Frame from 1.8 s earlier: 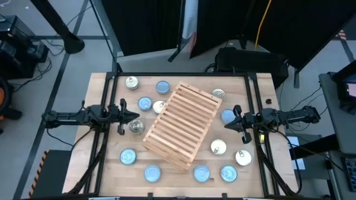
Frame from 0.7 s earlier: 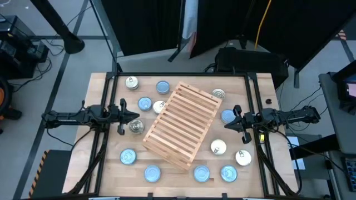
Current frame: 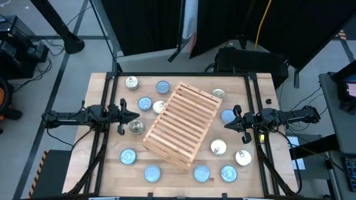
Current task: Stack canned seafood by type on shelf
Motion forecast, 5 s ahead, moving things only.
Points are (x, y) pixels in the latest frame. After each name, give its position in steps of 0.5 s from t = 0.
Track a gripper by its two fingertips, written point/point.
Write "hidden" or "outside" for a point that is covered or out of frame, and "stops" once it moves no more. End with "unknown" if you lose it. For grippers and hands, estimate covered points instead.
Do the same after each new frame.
robot's right gripper: (224, 127)/(224, 127) (224, 127)/(224, 127) (224, 127)/(224, 127) (224, 126)/(224, 126) (224, 127)/(224, 127) (224, 127)/(224, 127) (224, 126)/(224, 126) (224, 126)/(224, 126) (240, 109)/(240, 109) (245, 96)/(245, 96) (230, 118)/(230, 118)

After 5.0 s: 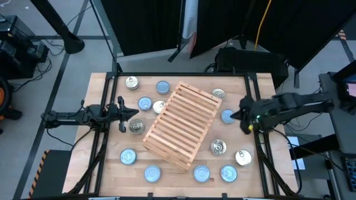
robot's left gripper: (138, 110)/(138, 111) (130, 93)/(130, 94) (143, 111)/(143, 112) (150, 115)/(150, 116) (151, 115)/(151, 116) (152, 115)/(152, 116) (152, 115)/(152, 116) (155, 117)/(155, 118) stops
robot's right gripper: (230, 118)/(230, 118) (228, 128)/(228, 128) (225, 134)/(225, 134) (227, 145)/(227, 145) (227, 147)/(227, 147) (227, 146)/(227, 146) (230, 147)/(230, 147) (233, 145)/(233, 145) (230, 153)/(231, 153) (224, 159)/(226, 158) (227, 155)/(228, 154)

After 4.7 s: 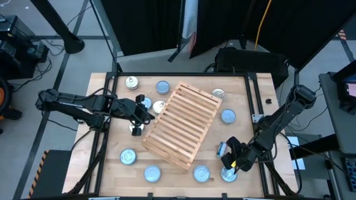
silver can with blue label: (221, 149) (222, 144) (221, 139) (220, 136) (220, 135) (220, 134) (220, 136) (219, 147) (210, 156) (195, 151) (188, 146)
robot's left gripper: (155, 117)/(155, 118) (158, 116)/(158, 117) (158, 116)/(158, 117) (158, 116)/(158, 117) (159, 116)/(159, 117) (159, 115)/(159, 117) (159, 115)/(159, 116) (161, 116)/(161, 117) (176, 128)/(174, 137) (174, 132)/(174, 149) (177, 135)/(178, 152)
robot's right gripper: (224, 160)/(225, 159) (228, 153)/(230, 152) (224, 148)/(226, 146) (219, 150)/(225, 144) (220, 139)/(231, 132) (216, 136)/(229, 130) (219, 135)/(227, 131) (220, 149)/(225, 143) (211, 165)/(213, 157) (196, 151)/(198, 141) (189, 150)/(190, 140)

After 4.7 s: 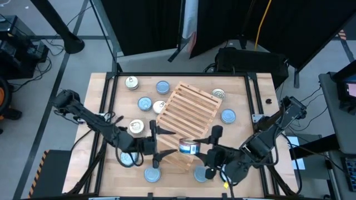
silver can with blue label: (189, 147) (187, 146) (185, 144) (184, 143) (178, 142) (173, 140) (170, 140) stops
robot's left gripper: (176, 133)/(177, 150) (178, 140)/(178, 157) (178, 139)/(178, 151) (178, 136)/(179, 147) (169, 134)/(169, 142) (168, 134)/(166, 141) (168, 135)/(167, 143) (169, 135)/(167, 147) (167, 137)/(165, 149) (160, 133)/(159, 145) (160, 127)/(160, 138)
robot's right gripper: (192, 151)/(193, 141) (188, 149)/(189, 139) (185, 149)/(187, 139) (186, 149)/(188, 137) (189, 155)/(191, 139) (197, 153)/(198, 138) stops

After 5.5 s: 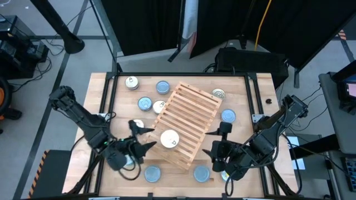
robot's left gripper: (154, 130)/(156, 142) (149, 125)/(153, 137) (151, 131)/(153, 145) (152, 128)/(154, 141) stops
robot's right gripper: (203, 148)/(206, 133) (214, 152)/(218, 138) (234, 160)/(240, 150) (239, 157)/(240, 154) (238, 152)/(238, 152) (238, 154)/(238, 154) (237, 154)/(237, 154) (252, 157)/(254, 155) (253, 161)/(261, 158) stops

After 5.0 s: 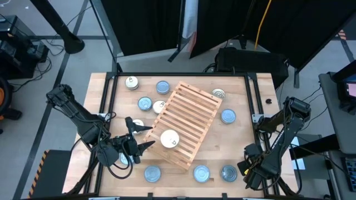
silver can with pink and blue label: hidden hidden hidden (241, 159) (218, 143) (194, 129) (166, 139) (166, 140) (166, 139) (163, 138) (155, 140)
robot's left gripper: (153, 128)/(155, 141) (153, 128)/(155, 141) (153, 128)/(155, 141) (154, 128)/(156, 142) (154, 128)/(157, 143) (154, 128)/(157, 142) (150, 128)/(153, 141) (147, 132)/(150, 145) (148, 132)/(150, 145) (153, 130)/(154, 144) (153, 130)/(154, 143)
robot's right gripper: (252, 163)/(262, 159) (250, 163)/(258, 159) (249, 164)/(255, 160) (246, 165)/(251, 160) (220, 143)/(224, 136) (194, 133)/(199, 126) (169, 142)/(172, 134) (168, 141)/(171, 134) (168, 141)/(170, 135) (169, 141)/(173, 132) (174, 140)/(179, 129)

